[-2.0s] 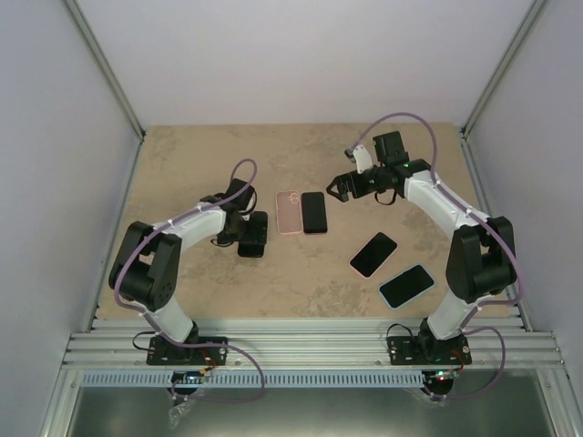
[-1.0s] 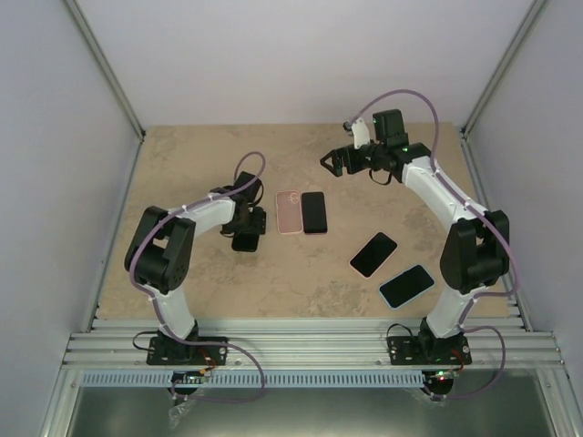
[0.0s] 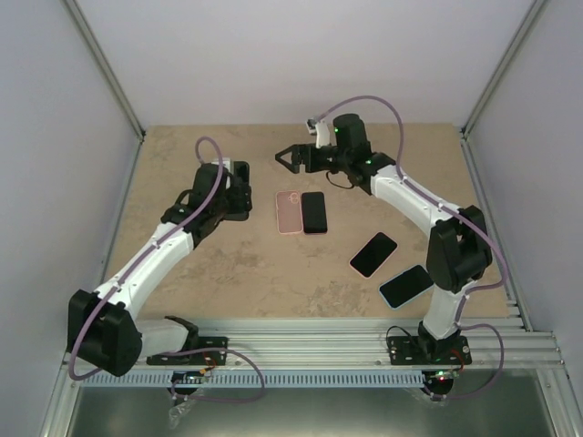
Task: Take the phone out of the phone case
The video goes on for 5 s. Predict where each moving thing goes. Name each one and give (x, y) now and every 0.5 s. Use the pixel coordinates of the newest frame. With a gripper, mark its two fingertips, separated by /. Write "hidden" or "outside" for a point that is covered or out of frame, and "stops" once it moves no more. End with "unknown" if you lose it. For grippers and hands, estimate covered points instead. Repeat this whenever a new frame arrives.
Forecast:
black phone case: (237, 191) (248, 192) (256, 189) (265, 190) (291, 177) (317, 164) (332, 162) (332, 166) stops
teal phone with black screen: (237, 191) (248, 192) (256, 189) (265, 190) (291, 177) (317, 164) (332, 162) (332, 166) stops
robot's left gripper: (222, 191)/(250, 189) (235, 191)/(262, 191) (243, 187)/(270, 189) (253, 187)/(279, 191) (268, 173)/(298, 183) (283, 171)/(307, 187) (289, 175)/(300, 193) (292, 182)/(300, 196) (293, 183)/(302, 197) (296, 186)/(304, 199) (301, 192)/(306, 206)
robot's right gripper: (276, 157)/(297, 155) (259, 166)/(275, 164) (262, 179)/(270, 181) (267, 178)/(269, 178) (292, 164)/(293, 165) (331, 140)/(331, 140) (341, 154)/(340, 152) stops

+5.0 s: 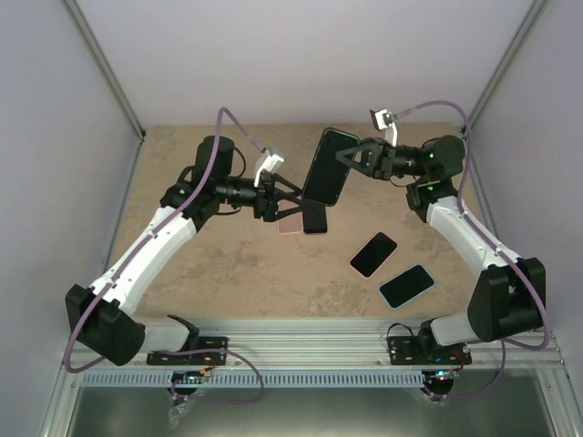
black phone case: (331, 167) (331, 166) (332, 166) (333, 165) (333, 164) (333, 164) (329, 168) (321, 175) (314, 182) (313, 191) (312, 200)
teal phone with black screen: (331, 167) (331, 166) (332, 166) (333, 165) (333, 164) (333, 164) (329, 168) (321, 175) (314, 182) (313, 191) (312, 200)
robot's left gripper: (301, 192)/(306, 206) (297, 187)/(302, 196) (295, 185)/(302, 194) (298, 190)/(301, 200) (298, 186)/(303, 195) (298, 185)/(303, 193) (298, 185)/(303, 192) (301, 189)/(304, 196) (299, 196)/(302, 201) (298, 201)/(301, 207) (297, 201)/(301, 207)
robot's right gripper: (337, 154)/(336, 153) (338, 151)/(337, 150) (338, 154)/(337, 153) (339, 153)/(338, 152) (339, 152)/(338, 151) (340, 151)/(339, 150) (339, 154)/(338, 153) (326, 162)/(325, 161) (318, 173)/(317, 172) (315, 182)/(314, 181) (315, 191)/(315, 189)

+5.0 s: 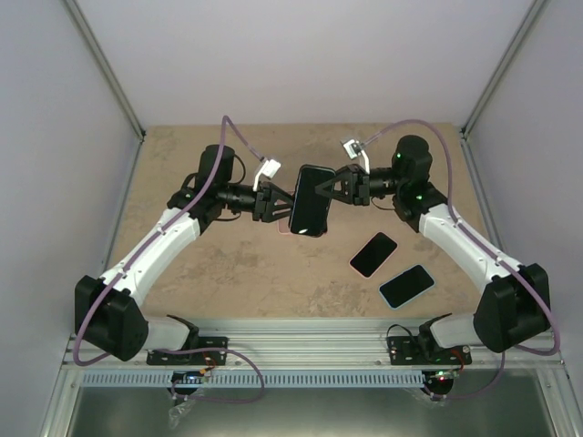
black phone case: (312, 200) (311, 206) (309, 201) (303, 187) (289, 171) (278, 175) (276, 177) (275, 178) stops
teal phone with black screen: (312, 200) (311, 206) (309, 201) (303, 187) (289, 171) (278, 175) stops
robot's left gripper: (297, 201)/(301, 207) (301, 207)/(302, 210) (304, 211)/(304, 211) (295, 190)/(295, 190) (283, 177)/(284, 177) (274, 181)/(275, 179) stops
robot's right gripper: (315, 191)/(315, 190) (312, 196)/(312, 195) (311, 197)/(310, 196) (314, 176)/(315, 169) (312, 166)/(333, 150) (288, 178)/(315, 155) (272, 191)/(294, 169) (277, 191)/(292, 174) (278, 189)/(293, 173) (280, 185)/(284, 181) (287, 181)/(289, 180)

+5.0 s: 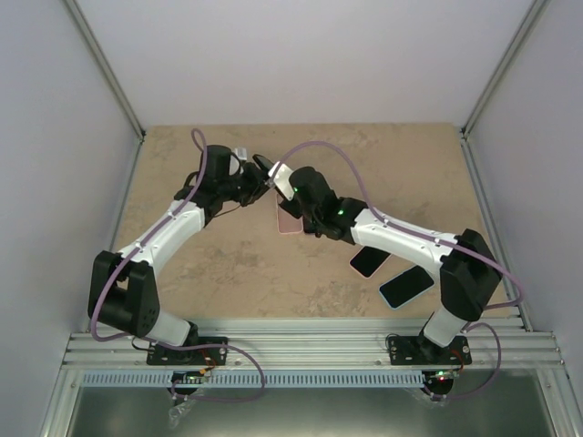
black phone case: (271, 180) (268, 183) (264, 187) (259, 195) (260, 214) stops
teal phone with black screen: (275, 176) (300, 147) (325, 121) (343, 122) (343, 124) (343, 126) (341, 129) (327, 123) (313, 118) (297, 124) (285, 137)
robot's left gripper: (274, 180)/(275, 179) (266, 184)/(267, 183) (260, 193)/(262, 193) (252, 200)/(254, 200) (253, 216)/(254, 216) (256, 218)/(257, 218) (248, 219)/(260, 212) (232, 186)/(255, 178) (229, 145)/(245, 131) (246, 139)/(257, 125) (255, 137)/(261, 128)
robot's right gripper: (288, 181)/(289, 179) (313, 153)/(315, 152) (339, 139)/(342, 138) (352, 139)/(355, 138) (353, 140)/(355, 139) (354, 144)/(356, 143) (352, 146)/(354, 145) (347, 140)/(349, 139) (323, 135)/(325, 133) (306, 140)/(307, 138) (292, 157)/(293, 155)

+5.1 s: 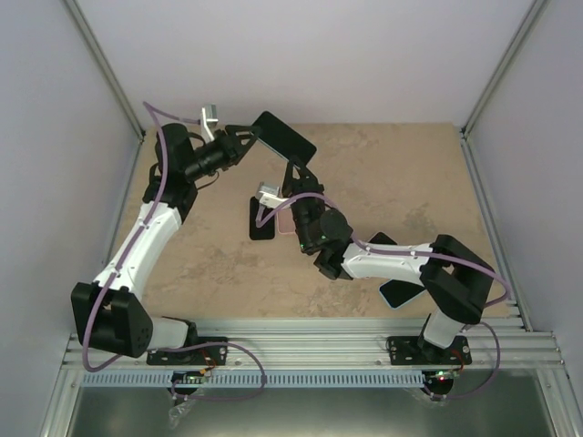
teal phone with black screen: (283, 138) (282, 140) (281, 141) (276, 144) (268, 148) (277, 166) (292, 188) (307, 202) (323, 203) (340, 204) (349, 207)
robot's left gripper: (256, 137)/(260, 130) (258, 134)/(259, 132) (260, 136)/(261, 134) (258, 137)/(259, 136) (247, 139)/(248, 138) (258, 153)/(259, 153) (281, 175)/(282, 175) (290, 189)/(291, 190) (293, 191)/(294, 194) (287, 175)/(297, 184) (285, 174)/(297, 182)
robot's right gripper: (291, 158)/(292, 156) (290, 160)/(290, 159) (288, 161)/(289, 160) (283, 167)/(293, 155) (259, 192)/(275, 155) (299, 183)/(317, 151) (310, 204)/(315, 192) (312, 204)/(314, 199) (313, 202)/(314, 201) (348, 193)/(349, 193) (358, 202)/(359, 203)

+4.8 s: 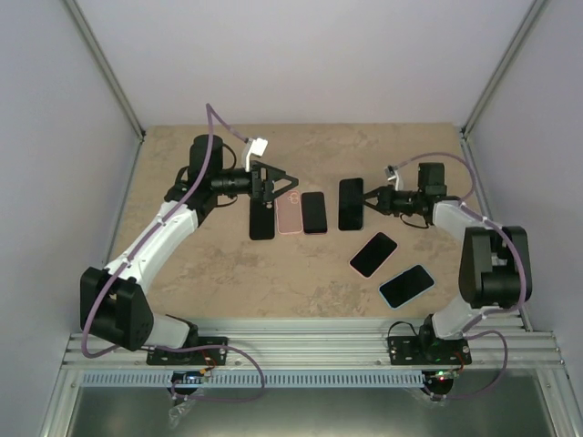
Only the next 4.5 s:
teal phone with black screen: (351, 204) (347, 209) (343, 211) (339, 211) stops
robot's right gripper: (359, 199)/(360, 200) (355, 205)/(356, 206) (350, 206)/(350, 207) (346, 204)/(346, 205) (345, 201)/(347, 205) (349, 191)/(362, 196) (363, 207)/(378, 189) (383, 266)/(386, 234) (381, 276)/(378, 244) (370, 263)/(366, 231)

